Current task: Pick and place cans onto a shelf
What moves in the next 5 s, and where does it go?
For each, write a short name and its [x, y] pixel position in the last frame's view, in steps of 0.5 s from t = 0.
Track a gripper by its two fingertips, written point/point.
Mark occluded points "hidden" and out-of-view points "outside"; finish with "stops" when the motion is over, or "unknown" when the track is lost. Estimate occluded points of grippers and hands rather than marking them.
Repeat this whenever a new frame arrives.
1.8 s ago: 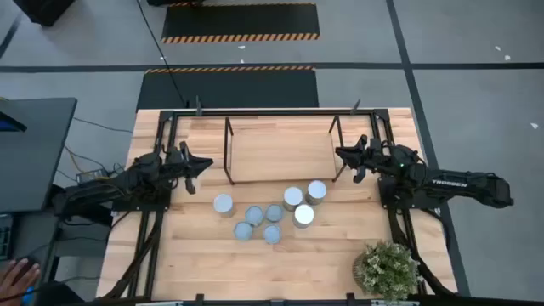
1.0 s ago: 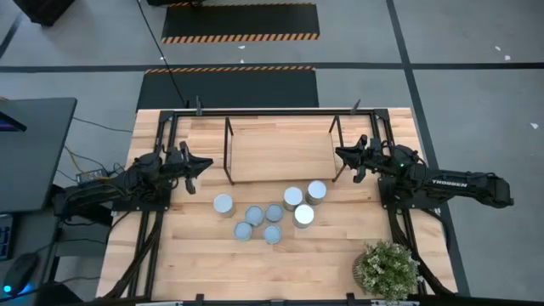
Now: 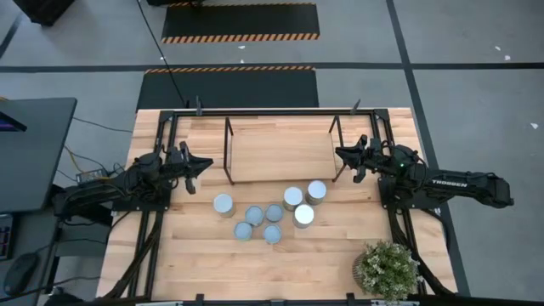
robot's left gripper: [213, 160]/[213, 162] [213, 160]/[213, 162] [211, 156]/[211, 158] [206, 153]/[205, 154] [205, 182]/[204, 184] [208, 183]/[202, 192] [208, 177]/[203, 188] [217, 174]/[214, 185] [213, 169]/[213, 180] [215, 175]/[217, 187] [205, 189]/[210, 203]
robot's right gripper: [335, 151]/[335, 148] [335, 151]/[335, 148] [335, 151]/[335, 148] [335, 151]/[335, 148] [335, 151]/[335, 148] [336, 150]/[336, 148] [347, 150]/[346, 147] [348, 147]/[347, 143] [338, 142]/[339, 136] [335, 158]/[334, 143] [333, 166]/[332, 149]

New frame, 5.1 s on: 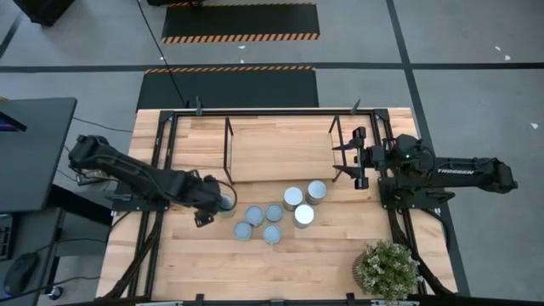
tall can with yellowish label: [224, 206] [224, 206] [232, 199] [258, 178] [264, 154] [253, 139] stops
robot's left gripper: [203, 193]/[209, 209] [217, 195]/[223, 215] [225, 196]/[230, 212] [251, 173]/[256, 191] [262, 140]/[265, 158] [251, 127]/[253, 143] [250, 130]/[252, 145] [248, 126]/[250, 145] [254, 122]/[255, 143] [252, 124]/[254, 144] [250, 126]/[252, 144]

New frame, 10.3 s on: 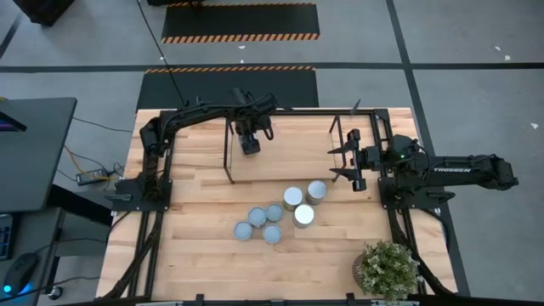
robot's left gripper: [246, 129]/[251, 147] [247, 128]/[252, 147] [246, 127]/[250, 147] [247, 125]/[249, 146] [244, 119]/[247, 140] [245, 120]/[248, 141] [247, 123]/[249, 145] [253, 127]/[257, 150] [254, 135]/[262, 157] [261, 158]/[266, 180] [274, 171]/[274, 195]

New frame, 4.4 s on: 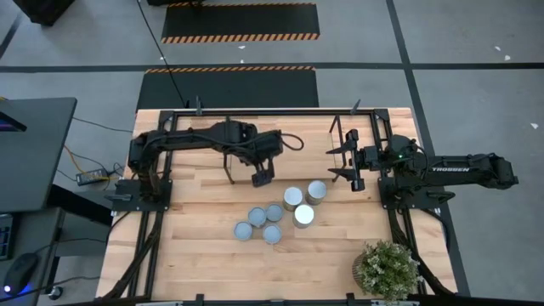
robot's left gripper: [260, 153]/[266, 174] [271, 170]/[271, 194] [277, 174]/[279, 198] [278, 181]/[278, 205] [274, 193]/[274, 217] [264, 204]/[265, 228] [264, 194]/[267, 218] [277, 183]/[279, 206] [285, 188]/[285, 209] [289, 190]/[290, 211] [289, 191]/[290, 209]

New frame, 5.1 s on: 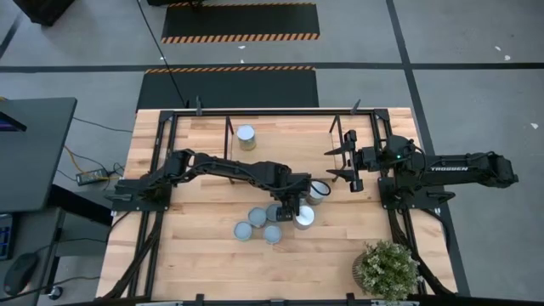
tall can with yellowish label: [296, 197] [290, 186] [285, 175] [280, 163] [271, 164] [264, 165] [259, 165] [254, 166] stops
robot's left gripper: [289, 192]/[290, 209] [288, 190]/[289, 206] [280, 181]/[281, 198] [273, 159]/[275, 175] [266, 156]/[268, 172] [252, 158]/[255, 173] stops

